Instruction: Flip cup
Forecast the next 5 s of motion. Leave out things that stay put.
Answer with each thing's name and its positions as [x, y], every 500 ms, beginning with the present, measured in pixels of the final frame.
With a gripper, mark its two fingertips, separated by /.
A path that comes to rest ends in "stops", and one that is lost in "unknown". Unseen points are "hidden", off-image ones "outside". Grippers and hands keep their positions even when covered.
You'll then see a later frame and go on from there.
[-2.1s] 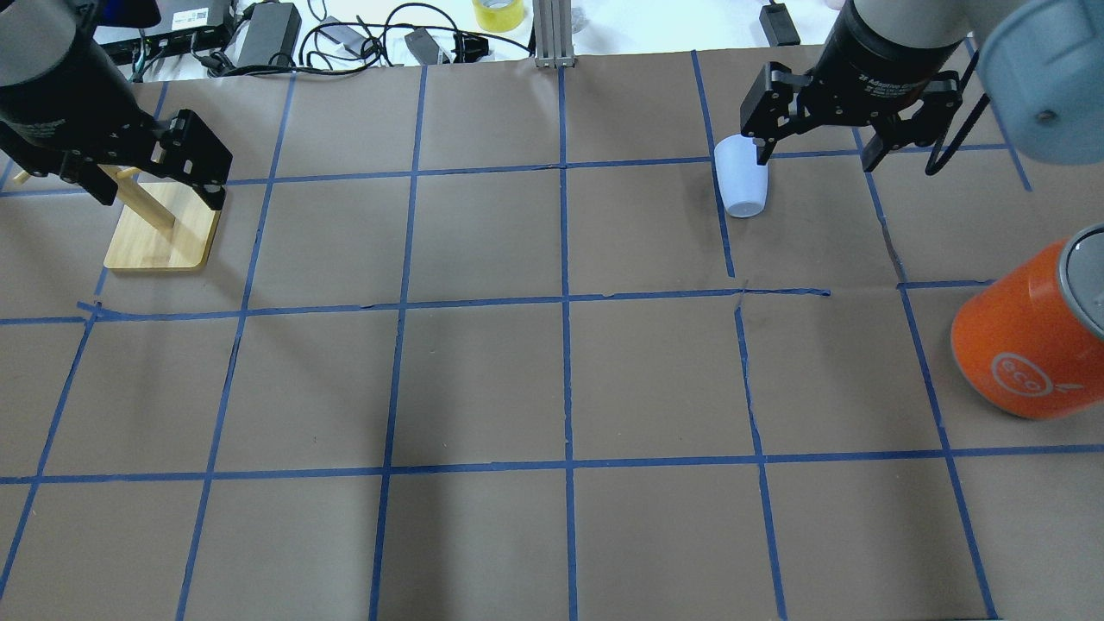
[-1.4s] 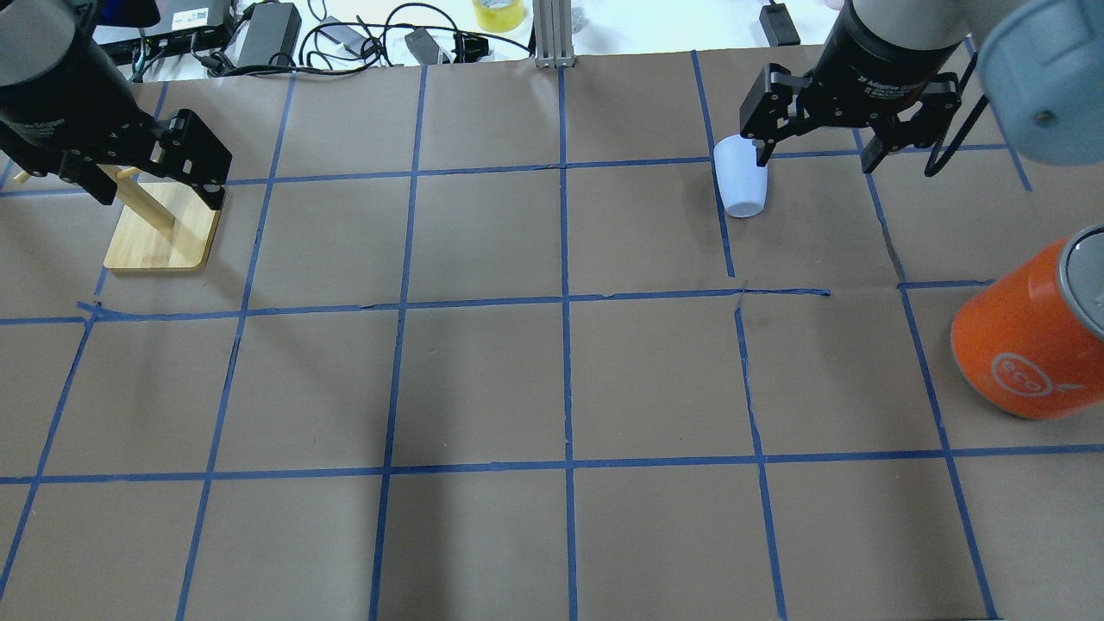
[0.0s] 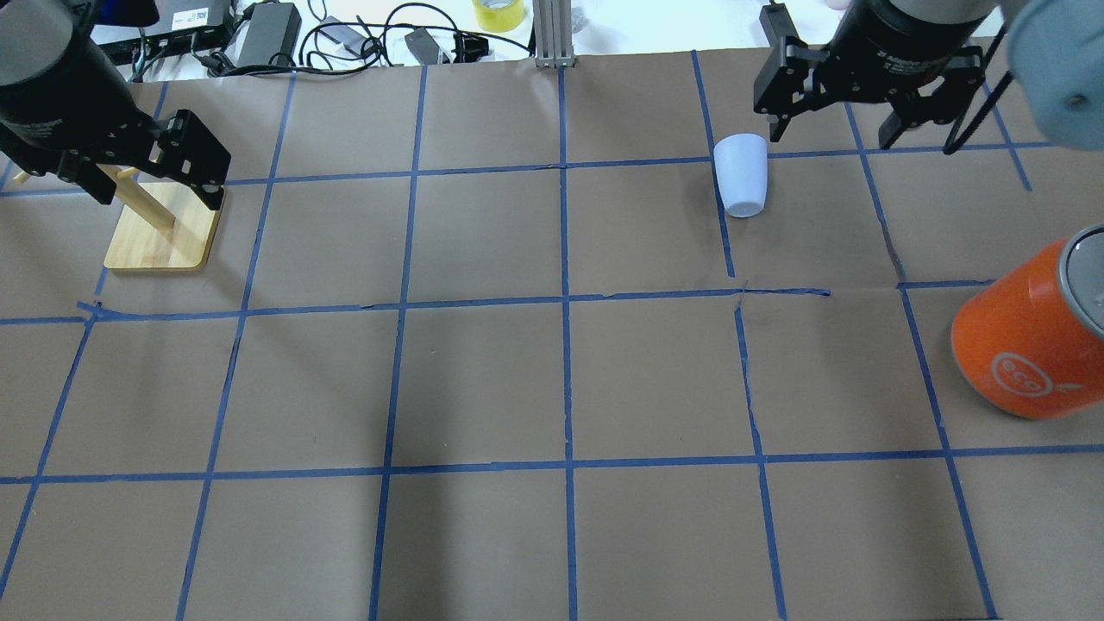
pale blue cup: [740, 174] [740, 174] [741, 174] [742, 175] [744, 176] [727, 177] [645, 180] [563, 183] [517, 197] [518, 227] [520, 257]
robot's right gripper: [777, 133]/[877, 141] [736, 157]/[814, 162] [713, 177]/[777, 181] [723, 184]/[781, 188] [719, 179]/[773, 184] [720, 175]/[767, 178] [669, 163]/[715, 156] [557, 180]/[591, 147] [506, 224]/[512, 175] [514, 264]/[512, 217] [524, 284]/[522, 237]

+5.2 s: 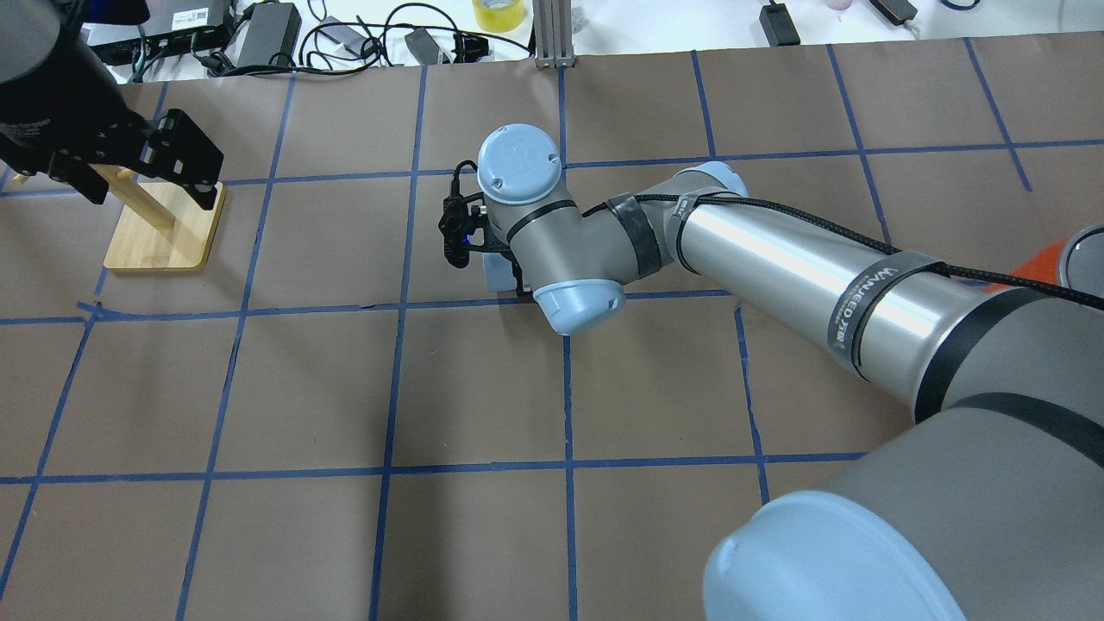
robot's left gripper: [109, 197]/[209, 201] [109, 198]/[209, 202] [130, 200]/[226, 200] [226, 196]/[302, 180] [349, 211]/[400, 182] [410, 236]/[451, 206] [445, 254]/[484, 222] [474, 260]/[511, 223] [489, 268]/[526, 230] [511, 258]/[541, 224] [531, 232]/[533, 229]
robot's right gripper: [527, 287]/[525, 240] [529, 282]/[527, 224] [551, 241]/[557, 175] [637, 182]/[670, 114] [752, 168]/[819, 113] [841, 166]/[939, 137] [838, 164]/[946, 166] [839, 167]/[946, 174] stops

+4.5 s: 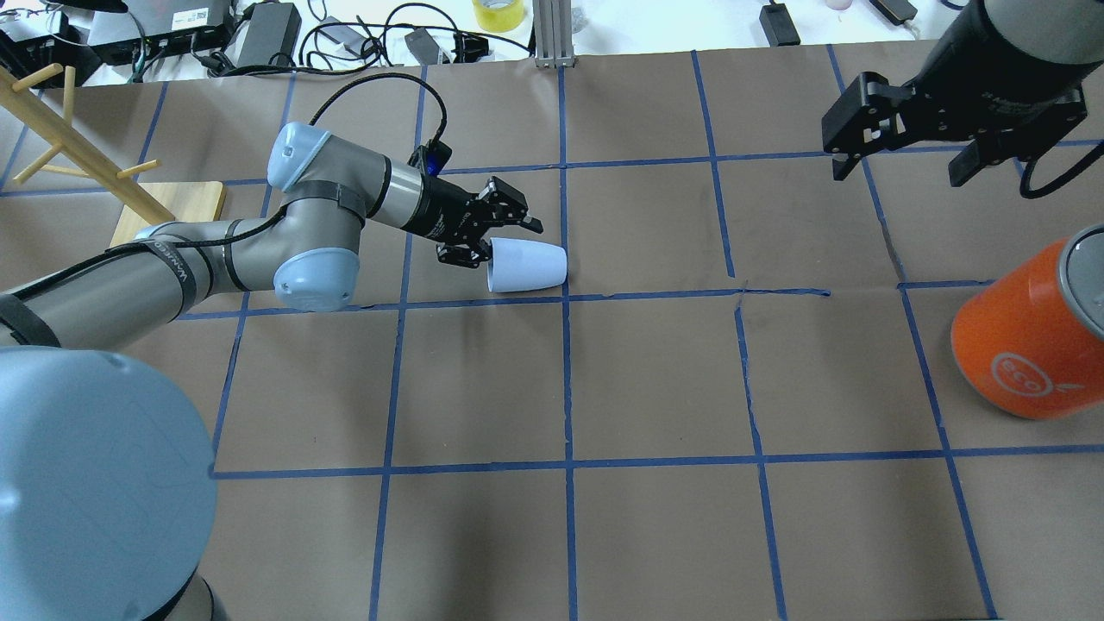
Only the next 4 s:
pale blue cup: [526, 266] [532, 258] [481, 237] [422, 213] [361, 199] [314, 205] [313, 217] stops
robot's left gripper: [510, 258]/[541, 224] [530, 232]/[533, 229] [526, 194]/[528, 192] [475, 170]/[477, 167] [361, 175]/[364, 175] [331, 190]/[333, 190] [332, 206]/[335, 206] [327, 205]/[329, 205] [313, 201]/[340, 205]

